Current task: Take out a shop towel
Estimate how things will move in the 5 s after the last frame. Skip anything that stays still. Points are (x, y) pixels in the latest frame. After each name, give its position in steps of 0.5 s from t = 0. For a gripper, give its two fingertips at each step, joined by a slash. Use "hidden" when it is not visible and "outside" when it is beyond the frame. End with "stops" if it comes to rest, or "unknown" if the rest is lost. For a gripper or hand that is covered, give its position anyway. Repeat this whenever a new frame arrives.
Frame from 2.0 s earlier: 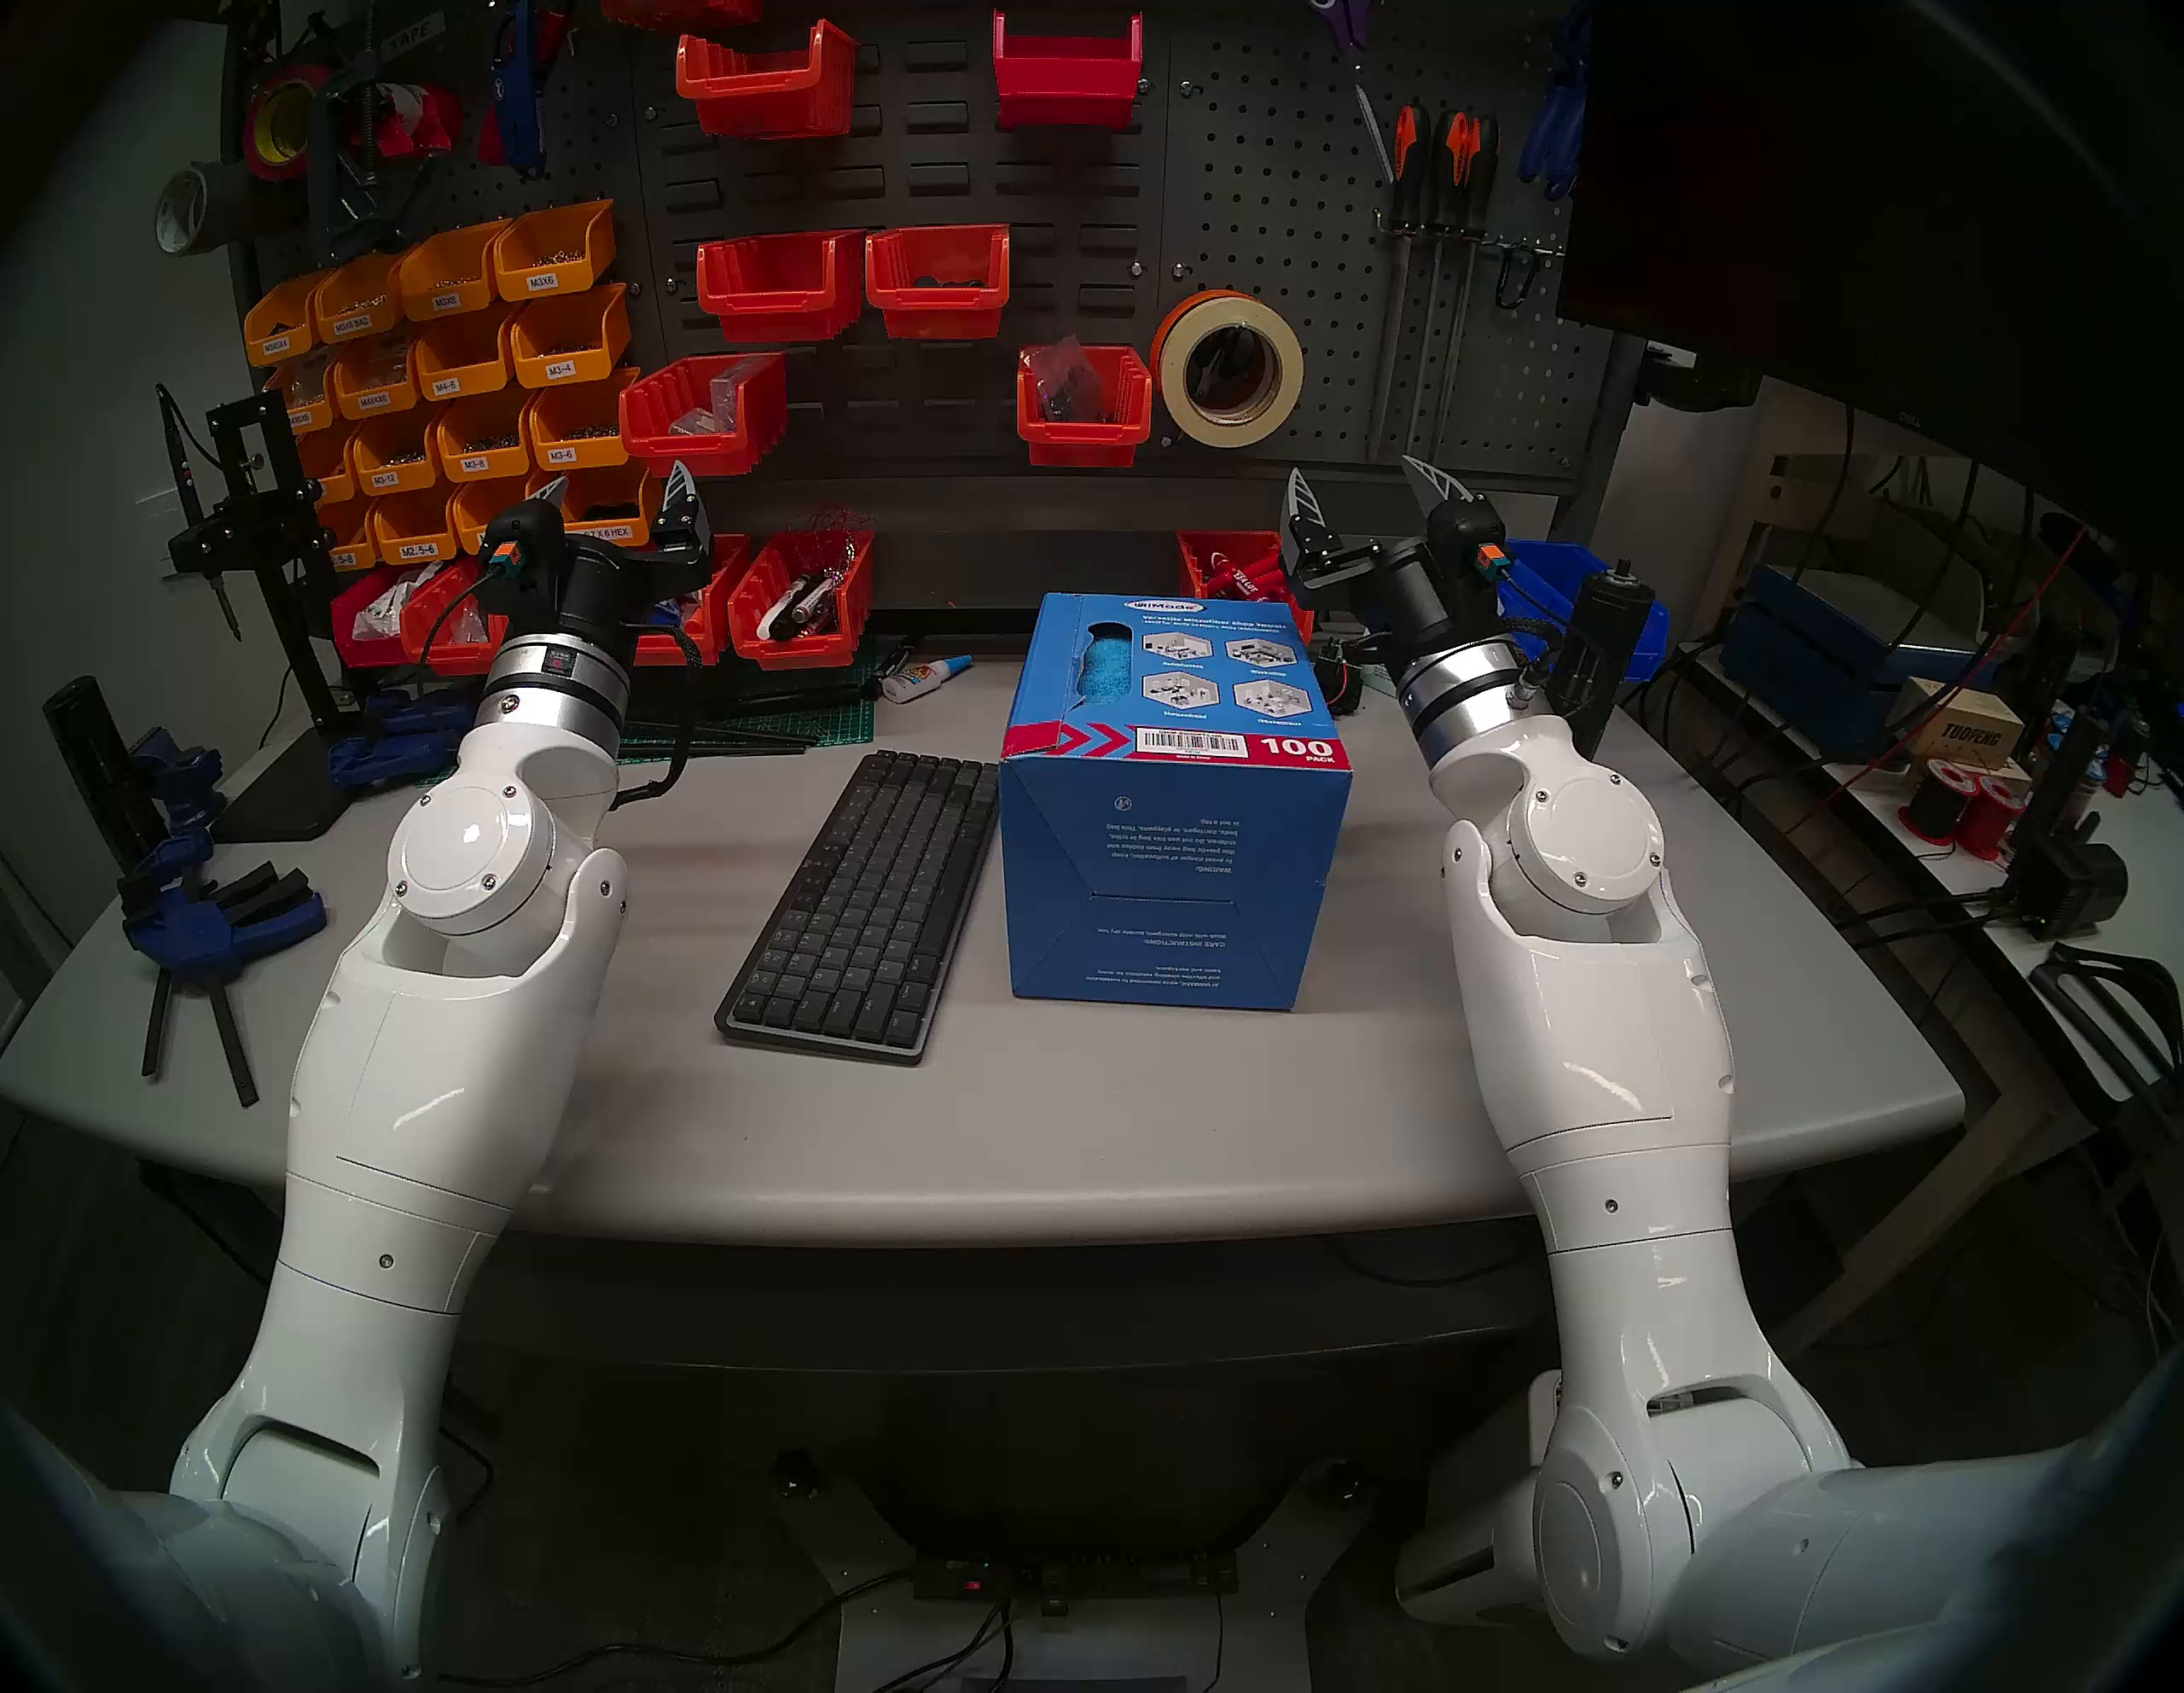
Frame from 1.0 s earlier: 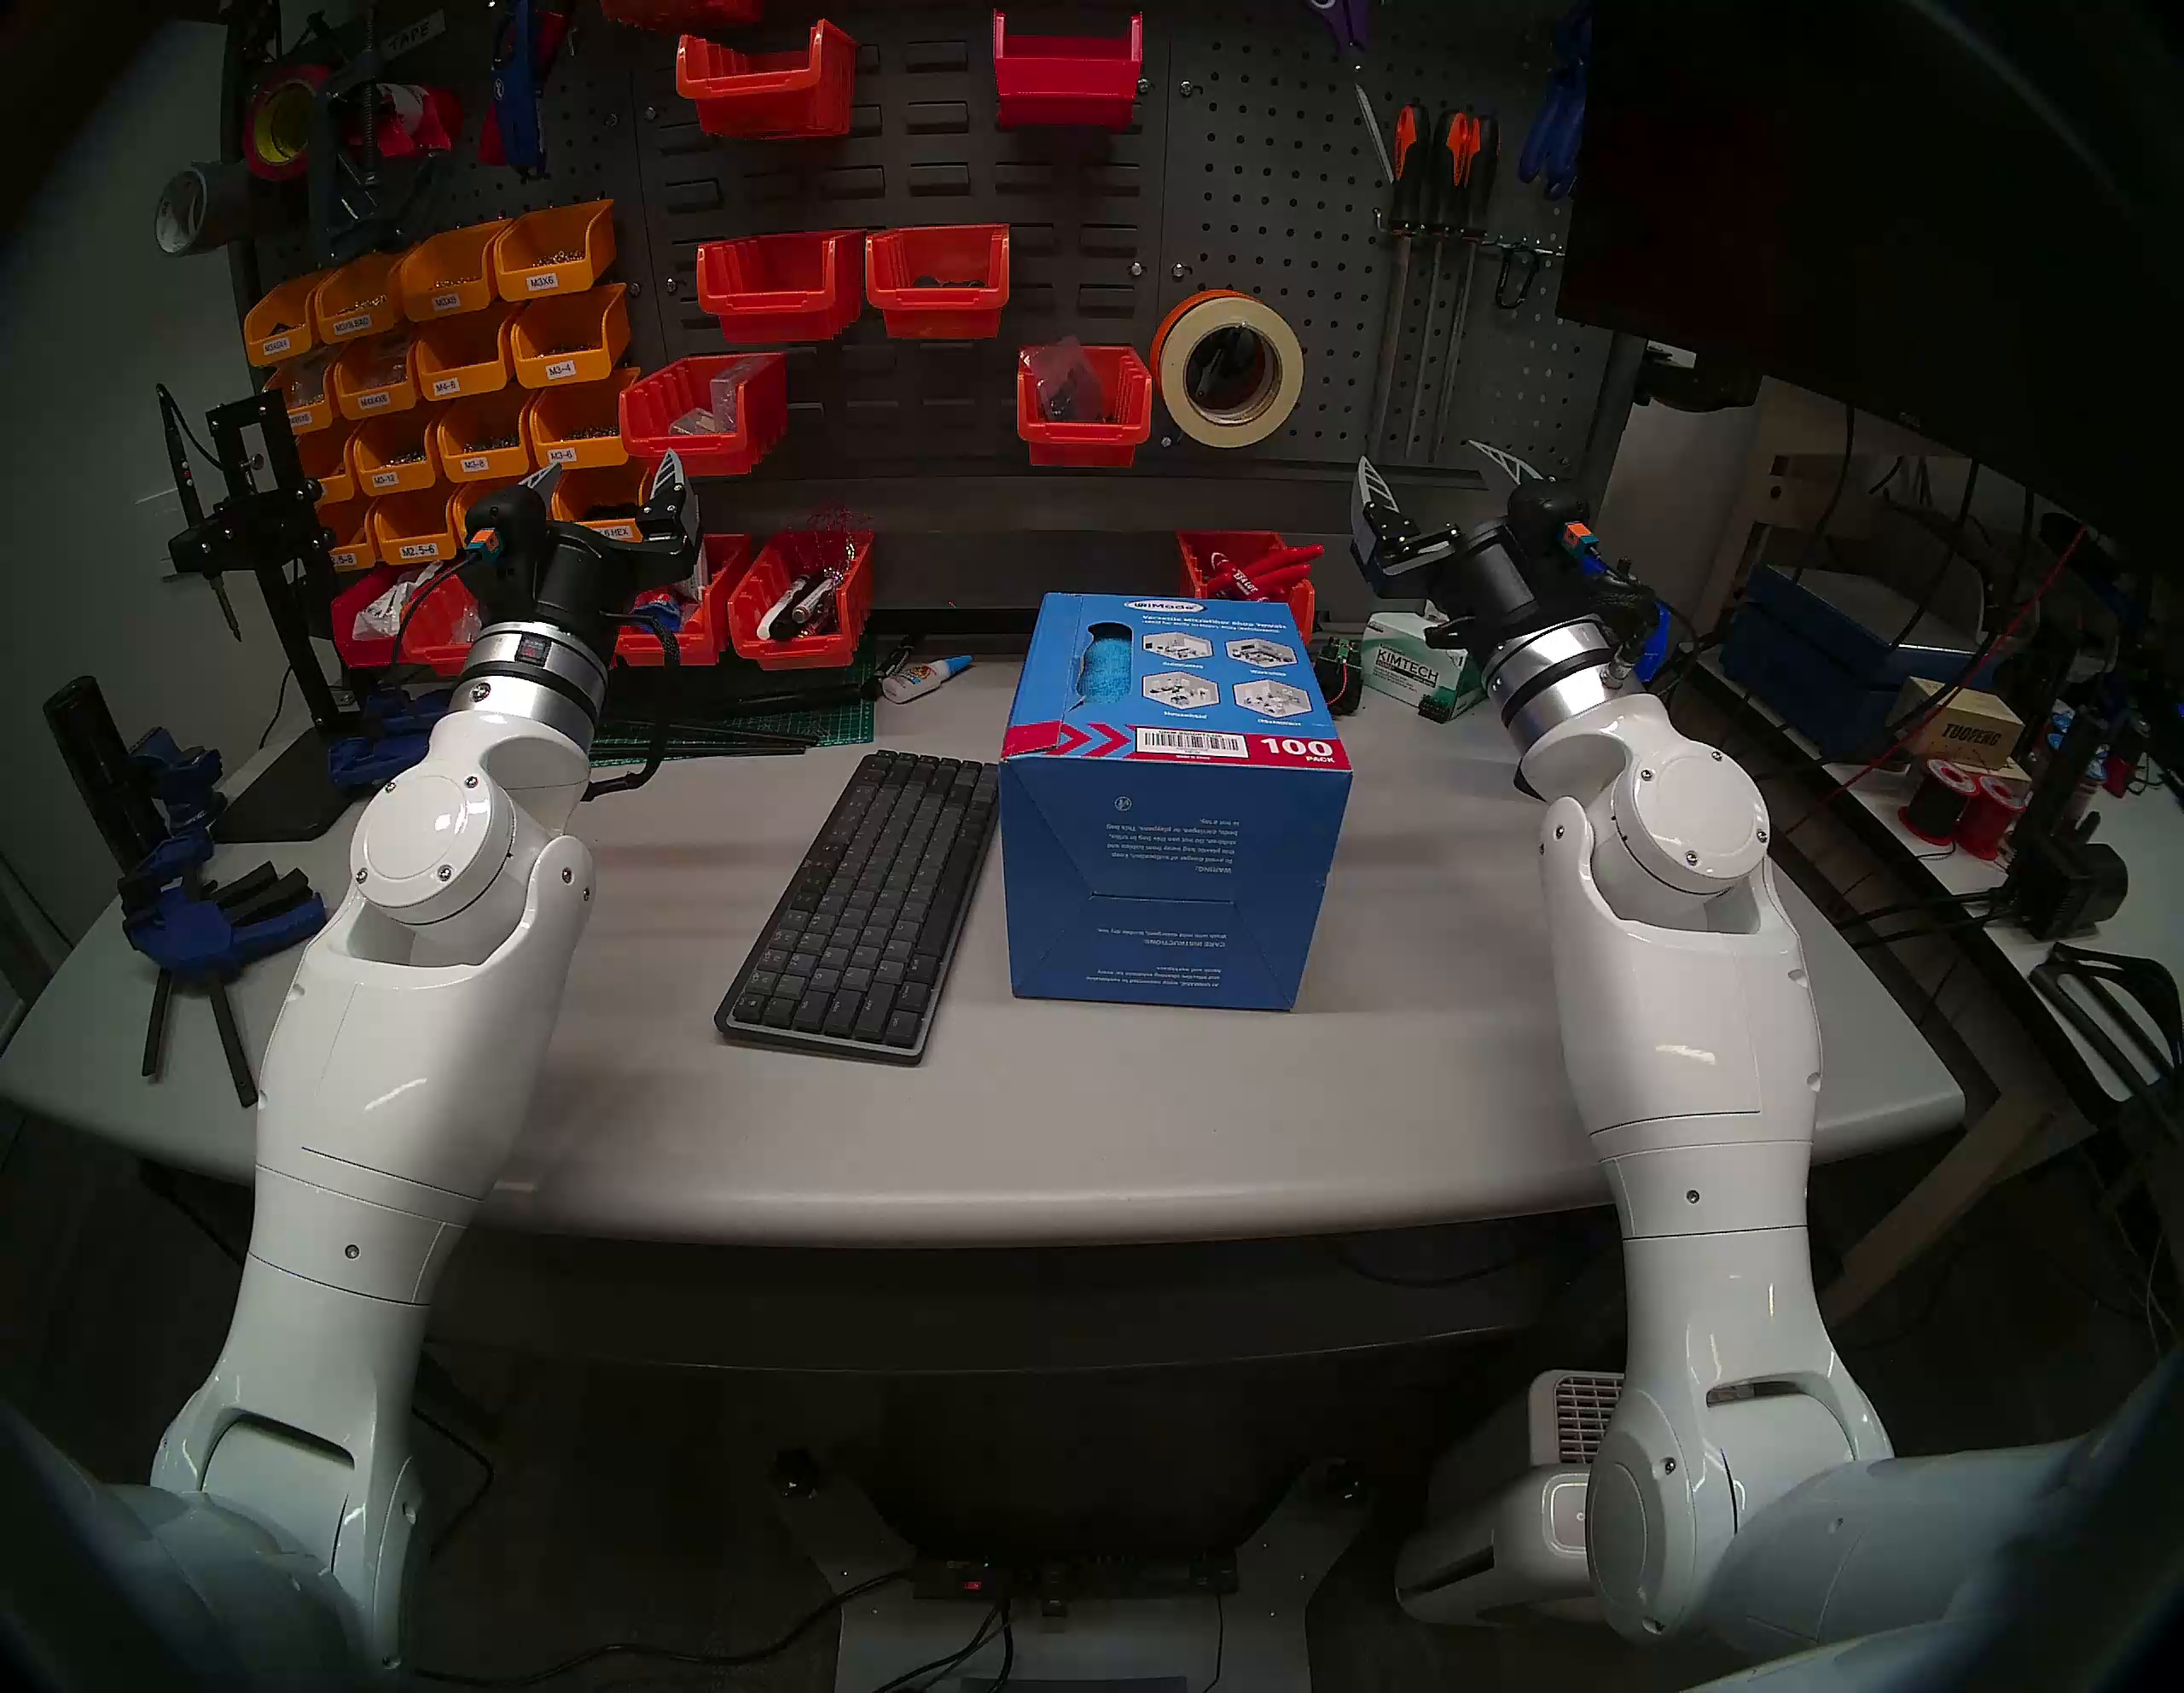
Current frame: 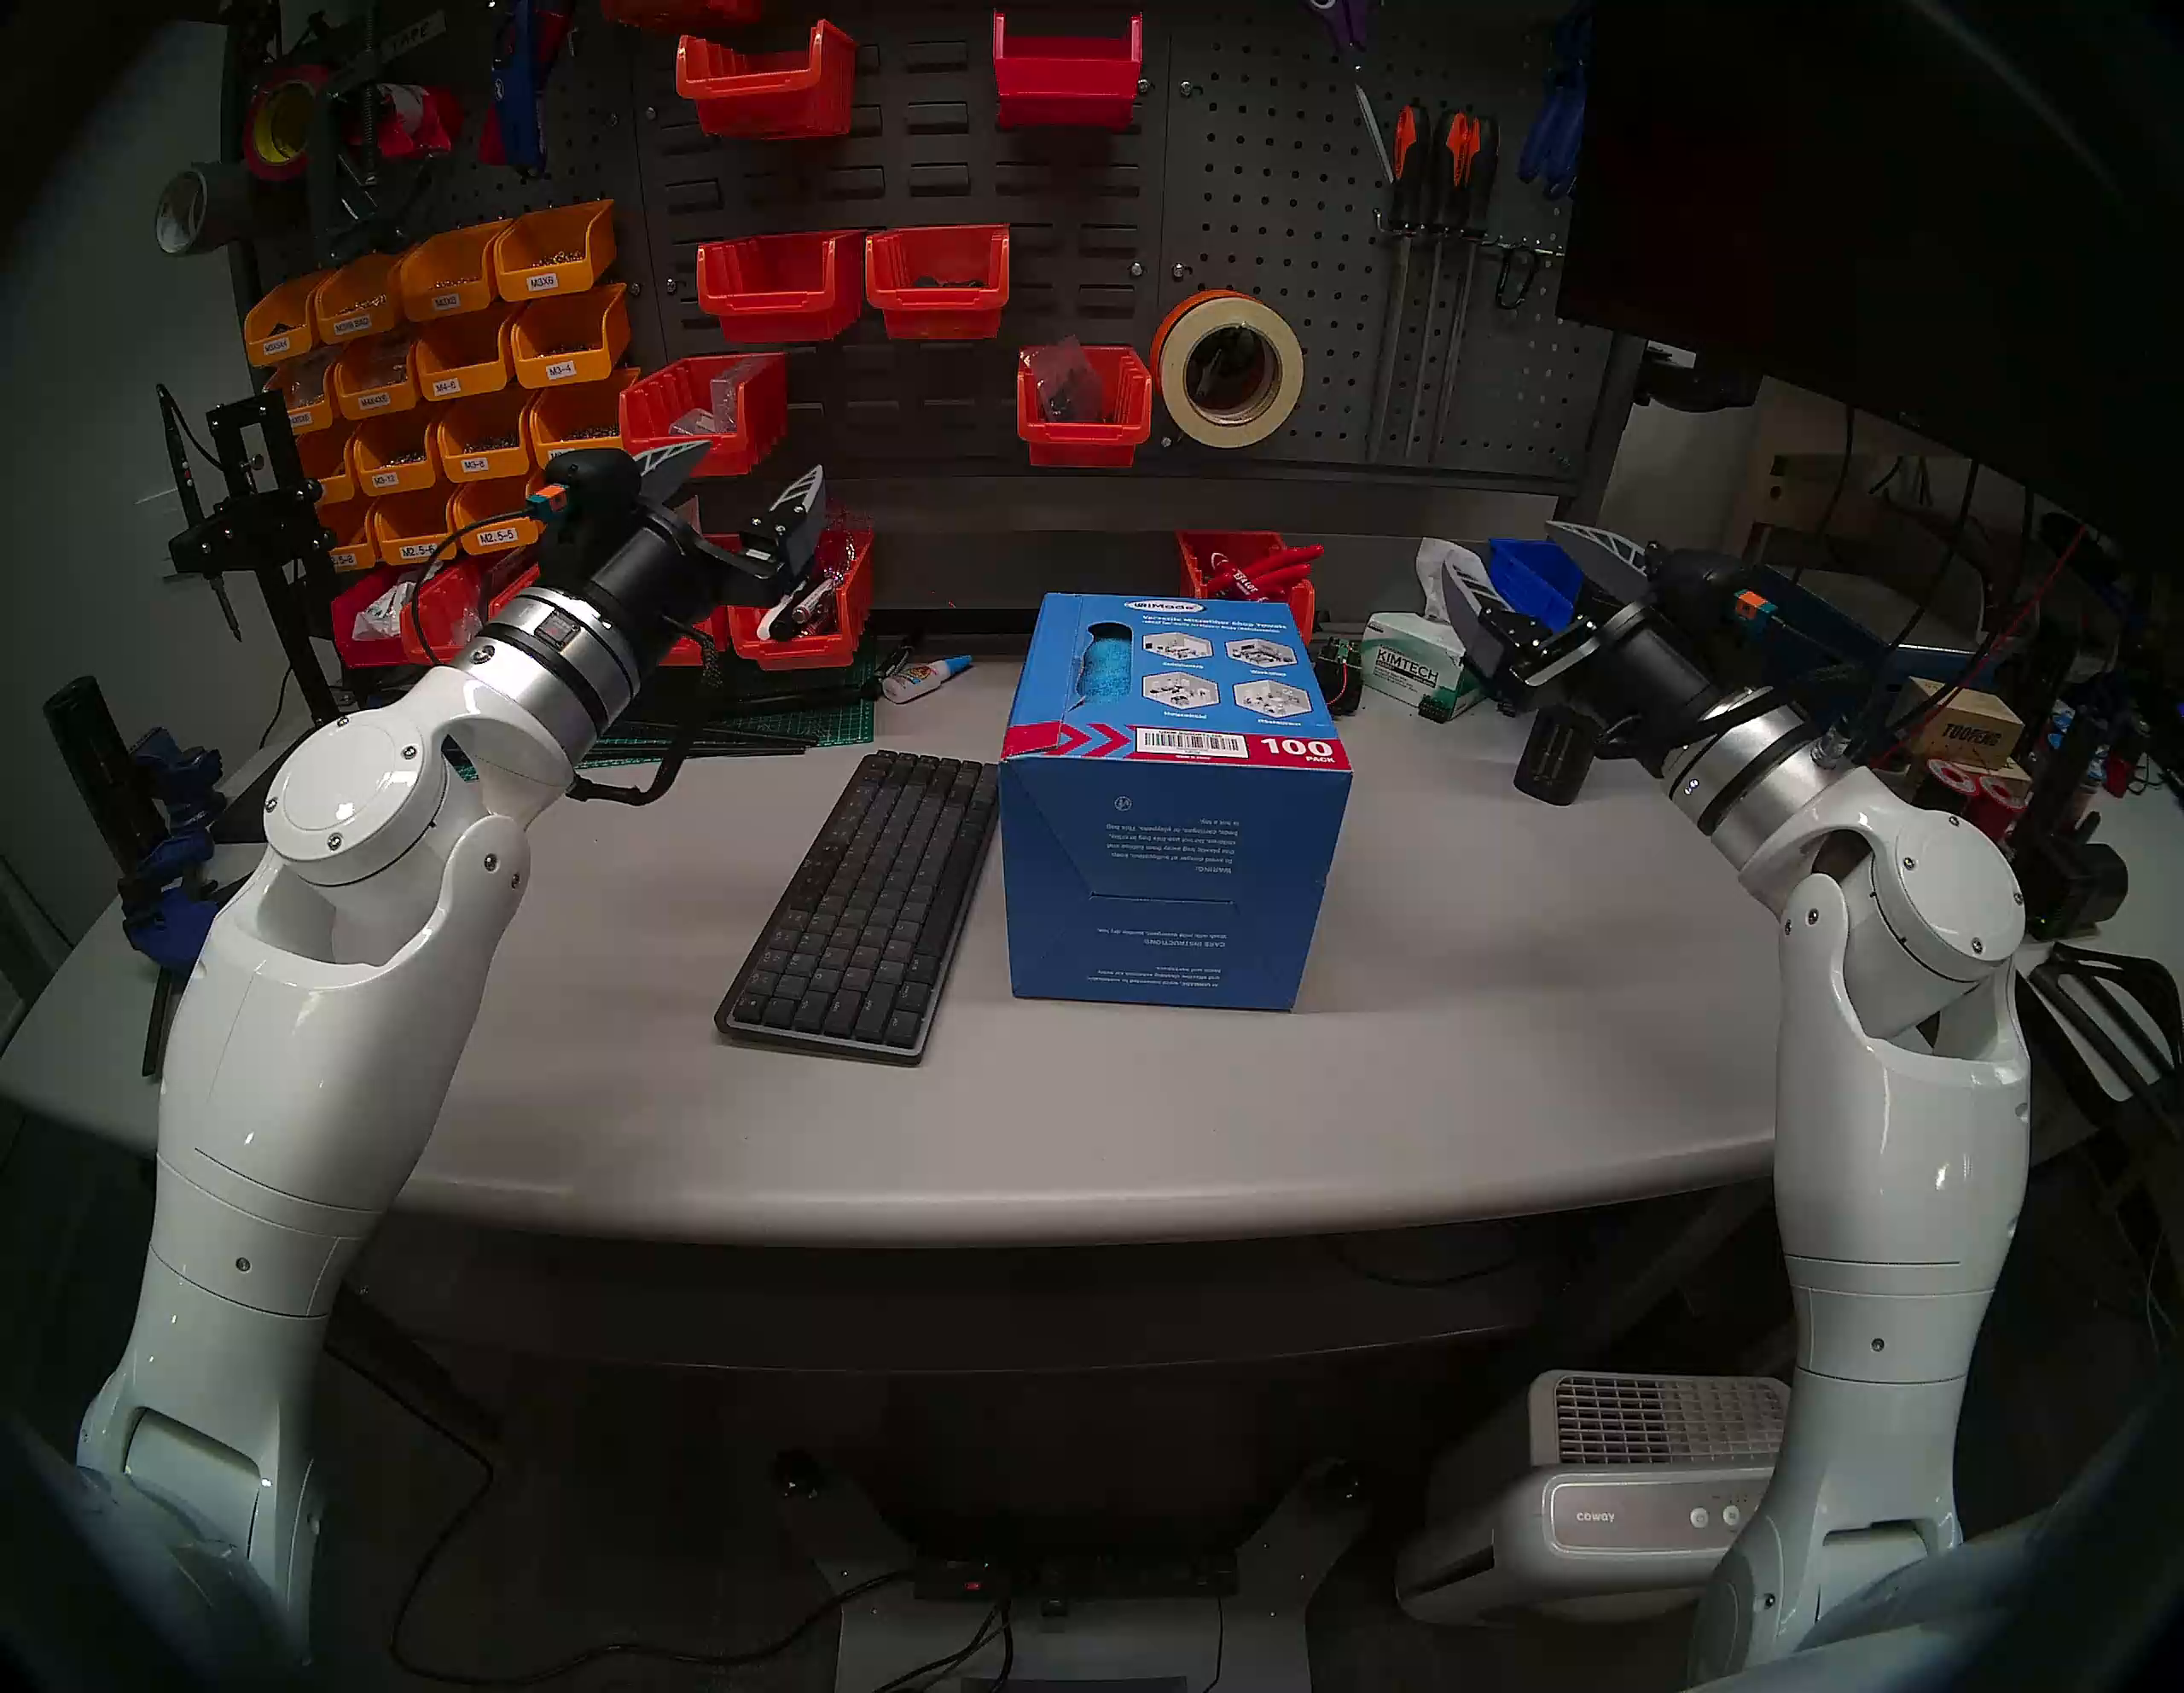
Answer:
robot's left gripper: (674, 478)/(785, 508) (814, 529)/(924, 581) (829, 567)/(941, 624) (814, 565)/(928, 620) (821, 610)/(923, 665) (848, 612)/(937, 679) (868, 642)/(948, 717) (915, 663)/(988, 737) (943, 640)/(1012, 709) (929, 618)/(1000, 684) (925, 586)/(997, 655)
robot's right gripper: (1588, 564)/(1489, 604) (1595, 726)/(1517, 781) (1578, 831)/(1523, 885) (1499, 790)/(1449, 846) (1487, 749)/(1442, 814) (1466, 770)/(1424, 837) (1436, 800)/(1391, 869) (1395, 833)/(1347, 907) (1327, 850)/(1274, 923) (1289, 823)/(1231, 893) (1333, 803)/(1274, 876)

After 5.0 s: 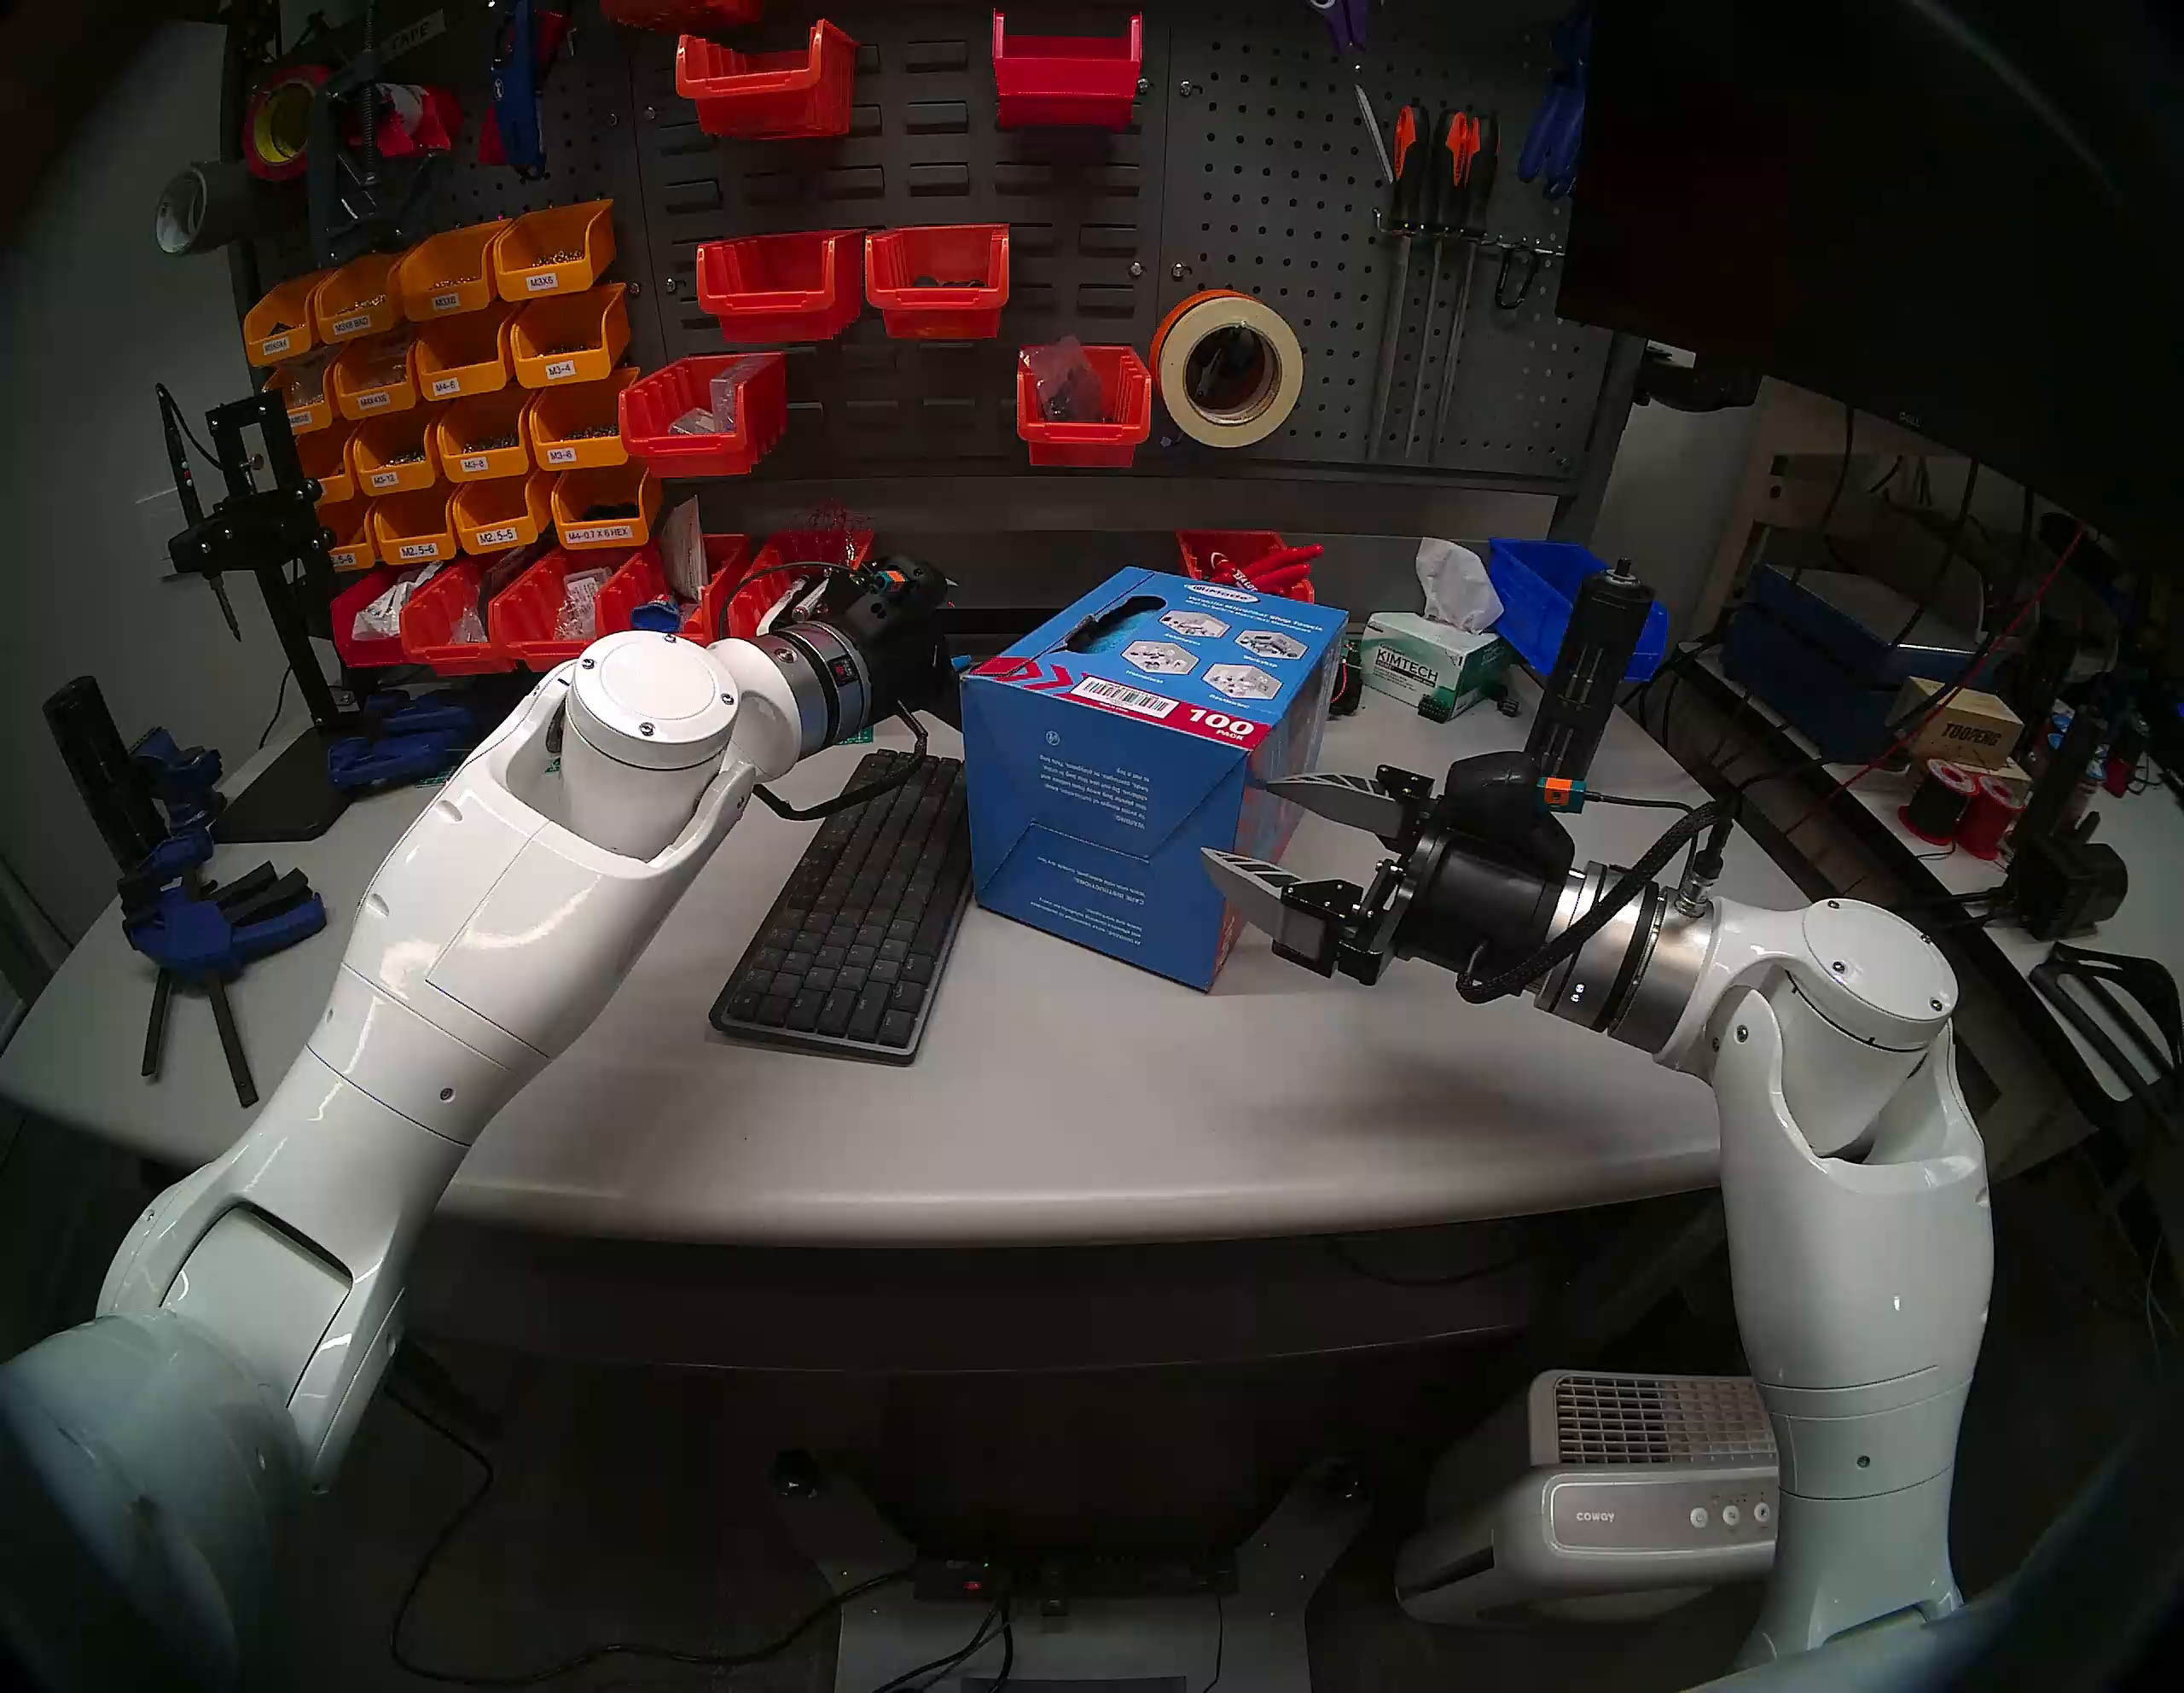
robot's left gripper: (925, 586)/(997, 655) (862, 536)/(937, 605) (800, 473)/(883, 547) (766, 503)/(850, 586) (779, 576)/(861, 662) (826, 629)/(908, 714) (850, 646)/(937, 728) (746, 588)/(843, 662) (618, 498)/(730, 573) (605, 588)/(711, 658) (603, 676)/(699, 746)
robot's right gripper: (1333, 803)/(1274, 876) (1412, 823)/(1350, 901) (1562, 821)/(1494, 872) (1533, 803)/(1465, 847) (1549, 748)/(1478, 789) (1555, 736)/(1484, 768) (1566, 699)/(1494, 727) (1550, 683)/(1479, 708) (1540, 666)/(1469, 690) (1523, 644)/(1453, 668) (1464, 630)/(1397, 660)

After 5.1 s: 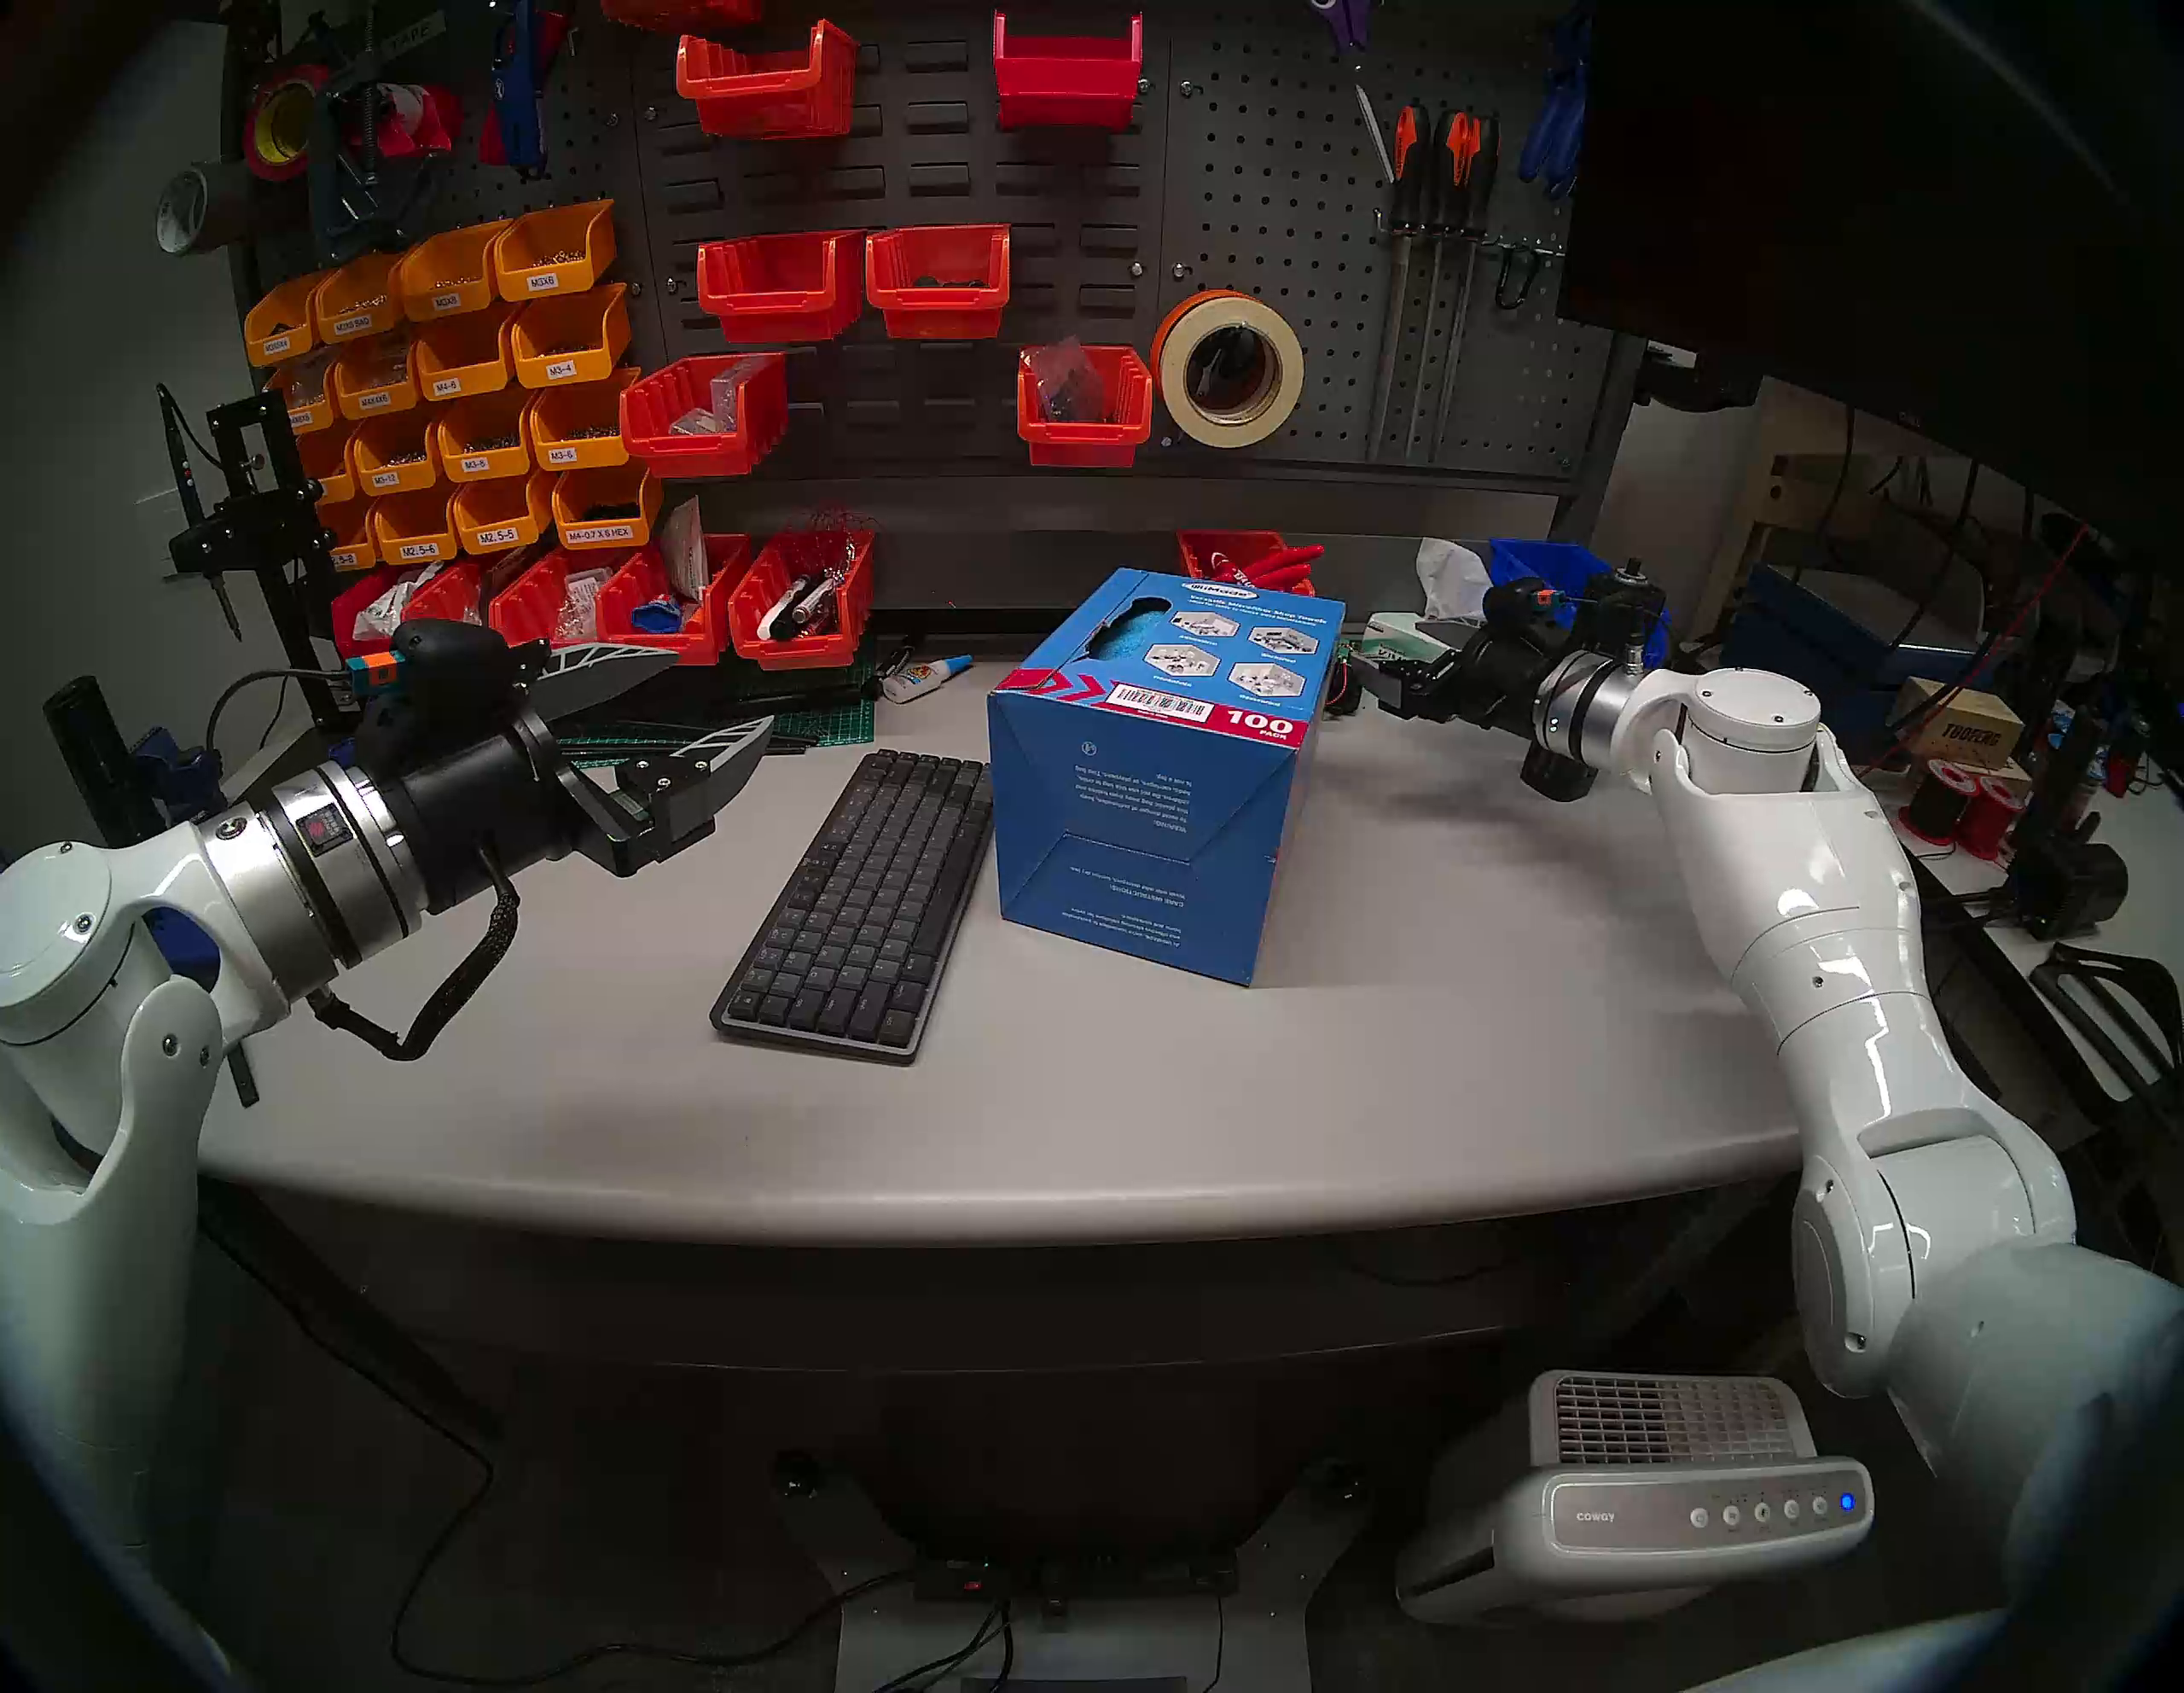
robot's left gripper: (606, 686)/(700, 758) (620, 696)/(709, 770) (650, 724)/(734, 793) (784, 784)/(869, 863) (847, 786)/(943, 873) (883, 797)/(982, 885) (903, 787)/(1004, 871) (906, 775)/(1006, 857) (894, 764)/(991, 849) (882, 749)/(978, 831) (872, 729)/(967, 810)
robot's right gripper: (1440, 634)/(1376, 666) (1422, 650)/(1362, 683) (1400, 630)/(1342, 667) (1397, 618)/(1340, 655) (1402, 621)/(1347, 661) (1407, 625)/(1354, 665) (1409, 636)/(1357, 676) (1407, 635)/(1357, 676) (1396, 625)/(1349, 672) (1398, 638)/(1358, 693) (1431, 664)/(1398, 726)

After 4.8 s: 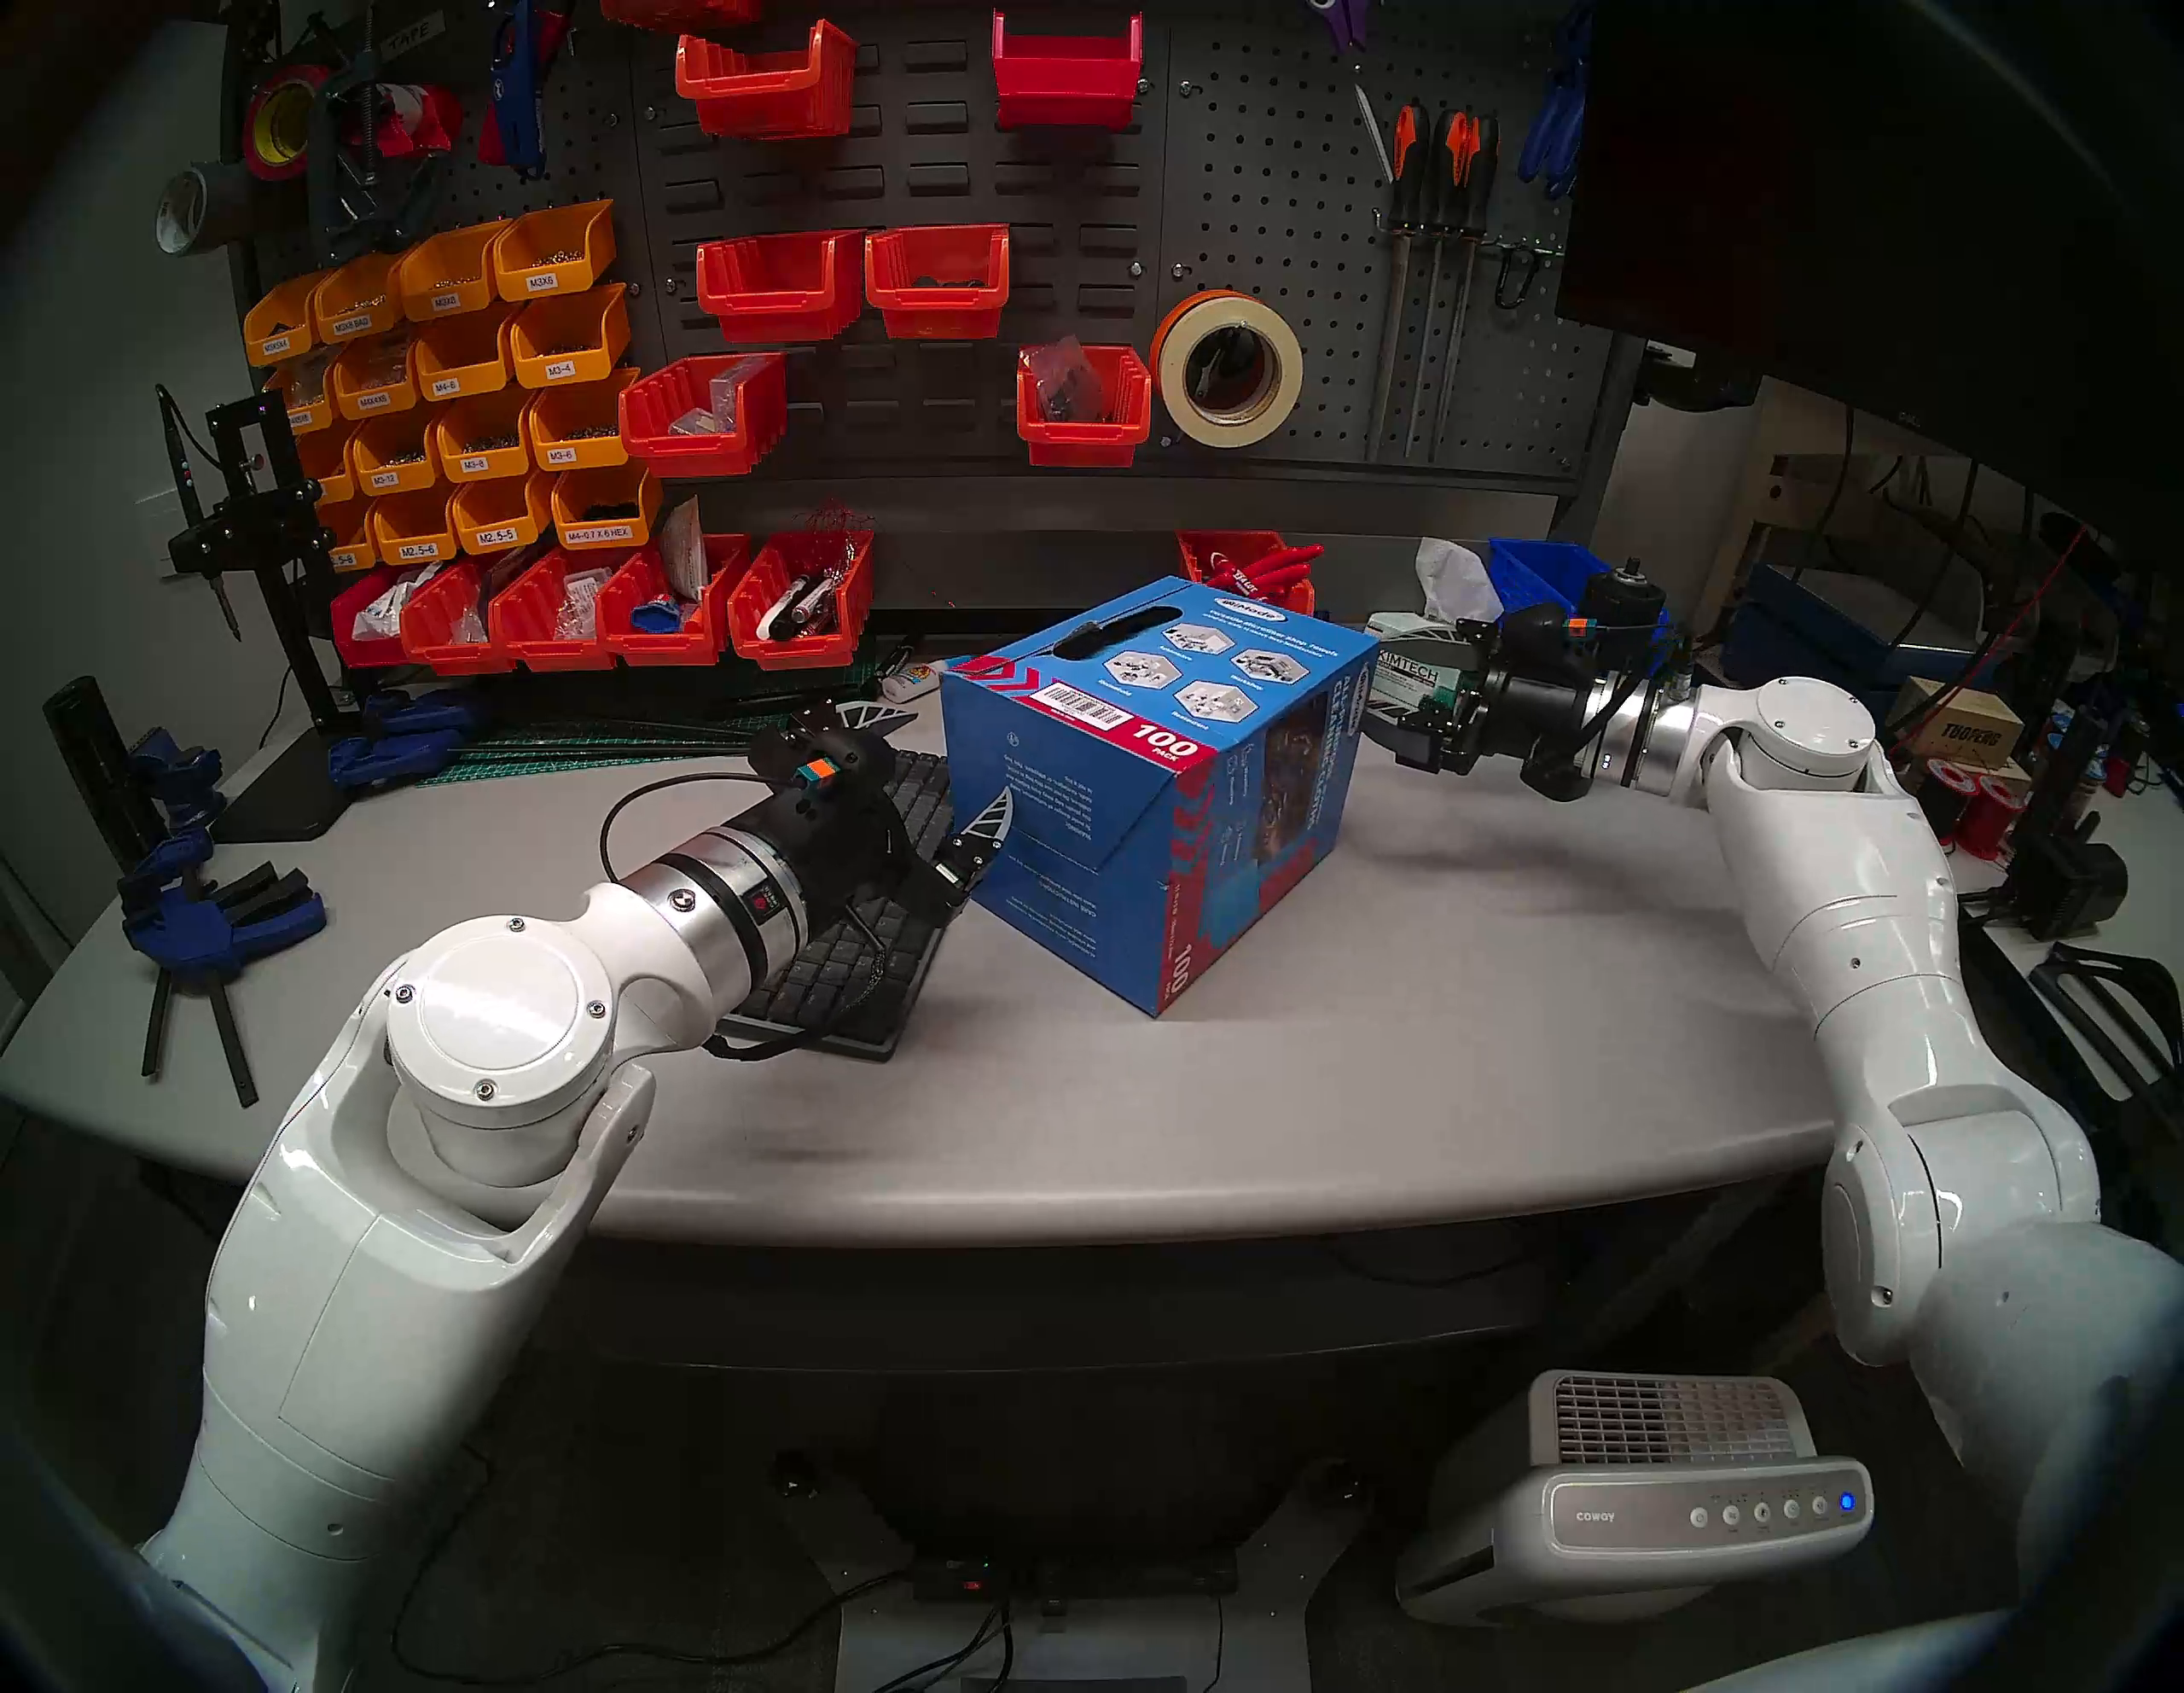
robot's left gripper: (873, 735)/(969, 818) (879, 717)/(972, 797) (874, 688)/(962, 764) (884, 669)/(967, 734) (872, 644)/(959, 705) (792, 595)/(880, 651) (741, 528)/(830, 584) (816, 489)/(903, 568) (938, 467)/(1021, 549) (987, 432)/(1070, 515) (847, 452)/(935, 537)
robot's right gripper: (1418, 651)/(1382, 710) (1445, 684)/(1418, 753) (1432, 720)/(1418, 803) (1414, 755)/(1409, 849) (1403, 768)/(1400, 869) (1417, 776)/(1409, 879) (1537, 794)/(1513, 886) (1525, 813)/(1491, 894) (1499, 806)/(1460, 881) (1522, 779)/(1480, 849) (1515, 754)/(1468, 815)

